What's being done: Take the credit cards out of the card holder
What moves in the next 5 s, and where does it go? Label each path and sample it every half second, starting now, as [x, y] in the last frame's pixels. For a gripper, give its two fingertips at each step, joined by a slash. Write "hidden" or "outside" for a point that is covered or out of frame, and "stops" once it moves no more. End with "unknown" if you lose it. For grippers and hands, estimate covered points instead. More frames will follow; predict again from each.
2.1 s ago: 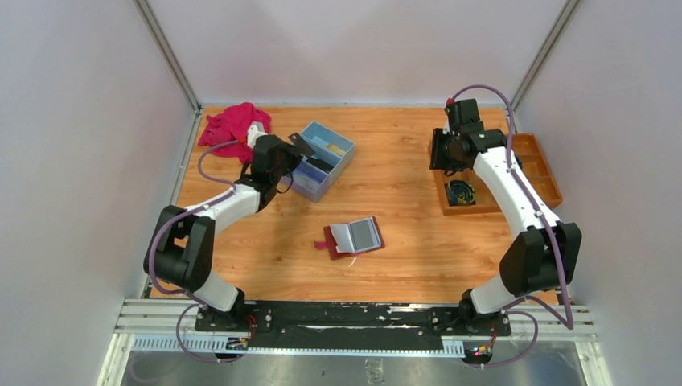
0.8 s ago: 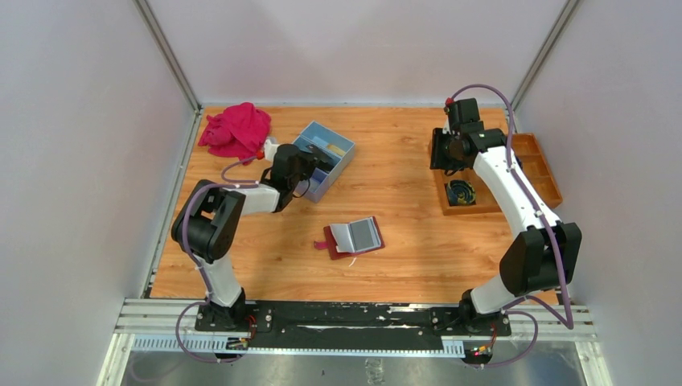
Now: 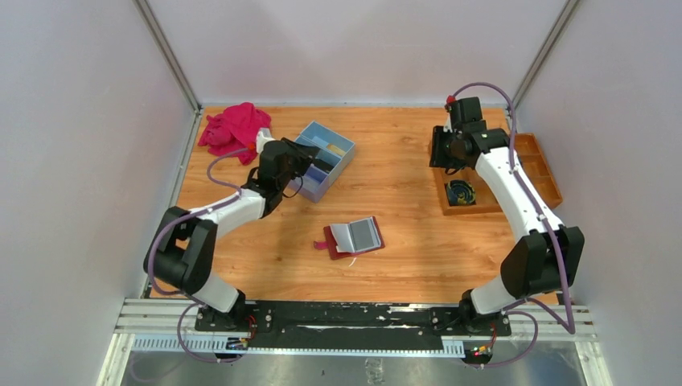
robot's left gripper: [316, 152]/[318, 148] [319, 173]/[325, 171] [331, 224]/[337, 223] [349, 232]/[354, 231] [347, 242]/[352, 241] [346, 244]/[351, 243] [344, 242]/[348, 240] [343, 241]/[347, 239] [337, 232]/[341, 230] [331, 238]/[335, 237] [333, 238]/[336, 237]
robot's right gripper: [431, 163]/[443, 164] [403, 184]/[415, 184] [380, 233]/[391, 234] [369, 231]/[376, 232] [366, 233]/[371, 234] [364, 235]/[369, 235] [360, 237]/[364, 237] [354, 236]/[358, 237] stops

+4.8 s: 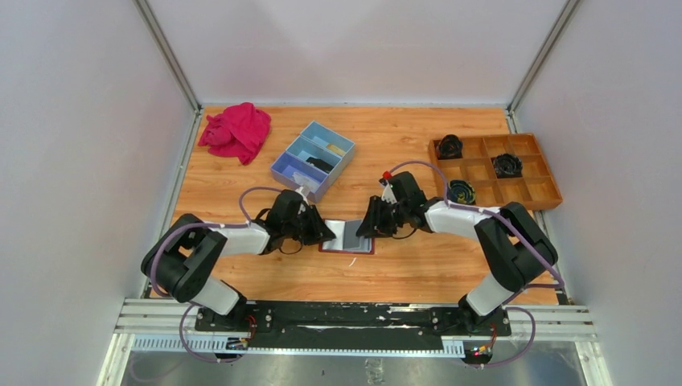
red card holder: [347, 237] [347, 237] [347, 237] [347, 237] [347, 237] [341, 237] stops
robot's left gripper: [332, 238]/[336, 237] [331, 239]/[334, 237] [311, 229]/[315, 227] [327, 227]/[333, 225] [332, 233]/[338, 232] [331, 231]/[337, 229] [312, 220]/[318, 219] [308, 221]/[314, 218] [316, 230]/[320, 229] [314, 232]/[317, 231] [320, 232]/[323, 231]
robot's right gripper: [356, 234]/[363, 236] [335, 229]/[341, 229] [329, 230]/[335, 230] [354, 230]/[361, 231] [360, 234]/[368, 235] [353, 234]/[360, 235] [323, 227]/[330, 227] [321, 228]/[328, 229] [333, 228]/[338, 229] stops

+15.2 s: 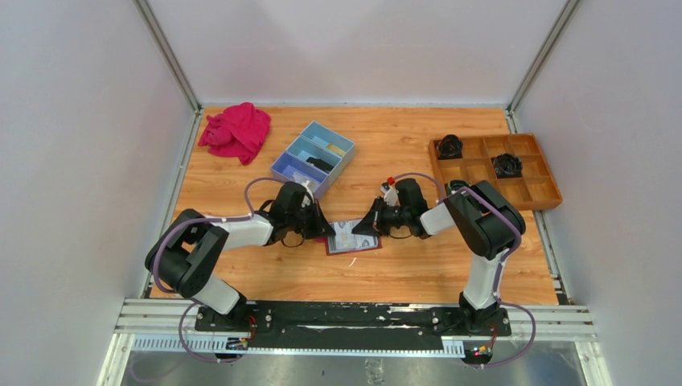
white credit card: [344, 236] [353, 235] [355, 235] [355, 235] [354, 235] [354, 235] [353, 235] [354, 234] [361, 233] [364, 228] [358, 190]
robot's left gripper: [335, 234]/[335, 234] [335, 234]/[335, 234] [329, 237]/[330, 237] [336, 239]/[337, 239] [340, 237]/[342, 237] [341, 237]/[342, 237] [343, 236]/[344, 236] [344, 236]/[344, 236] [339, 238]/[340, 238] [336, 220]/[337, 220] [328, 216]/[329, 216]
robot's right gripper: [352, 231]/[352, 231] [363, 228]/[363, 228] [364, 229]/[364, 229] [363, 229]/[363, 229] [360, 226]/[363, 228] [359, 228]/[361, 230] [358, 230]/[361, 232] [360, 232]/[360, 232] [369, 230]/[369, 230] [373, 230]/[373, 230] [371, 207]/[371, 207]

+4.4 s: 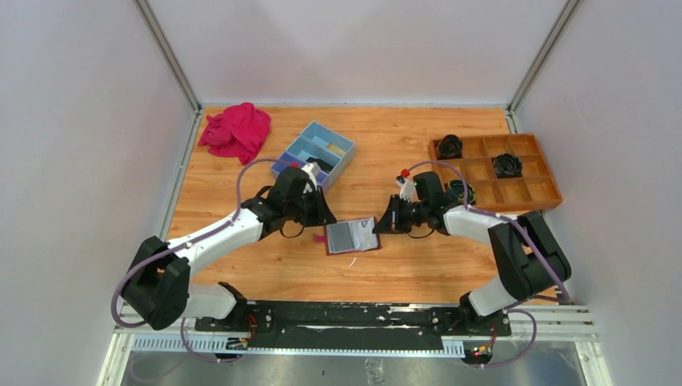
white credit card: [364, 232] [359, 195] [344, 161] [321, 140] [316, 150] [312, 157] hidden hidden hidden hidden hidden
robot's left gripper: [335, 221]/[337, 221] [332, 222]/[333, 222] [292, 178]/[293, 177] [288, 177]/[290, 176] [279, 172]/[281, 172] [285, 169]/[287, 169] [286, 169]/[288, 169] [290, 172]/[292, 171] [315, 183]/[317, 184] [334, 231]/[337, 231] [345, 237]/[347, 236]
robot's right gripper: [373, 231]/[373, 231] [371, 213]/[371, 213] [344, 150]/[344, 150] [326, 135]/[326, 135] [315, 143]/[315, 143] [312, 159]/[312, 159] [303, 170]/[309, 167] [310, 165]/[317, 162] [351, 185]/[360, 181] [371, 236]/[378, 236] [363, 233]/[369, 233]

